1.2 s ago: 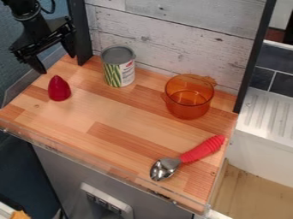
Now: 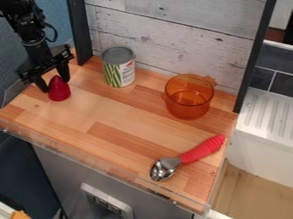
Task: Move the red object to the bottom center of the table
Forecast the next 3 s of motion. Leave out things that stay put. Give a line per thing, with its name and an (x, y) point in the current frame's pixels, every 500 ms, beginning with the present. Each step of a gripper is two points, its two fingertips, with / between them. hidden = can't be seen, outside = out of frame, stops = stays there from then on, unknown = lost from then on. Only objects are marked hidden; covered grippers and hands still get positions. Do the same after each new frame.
red cone-shaped toy: (59, 89) (64, 92) (72, 93) (91, 109) (103, 123) (108, 131) (108, 132)
black robot gripper: (46, 91)/(67, 80) (53, 94)/(73, 84) (62, 94)/(82, 85) (83, 112)/(101, 100) (95, 127)/(113, 113) (95, 136)/(118, 120) (89, 126)/(117, 107)

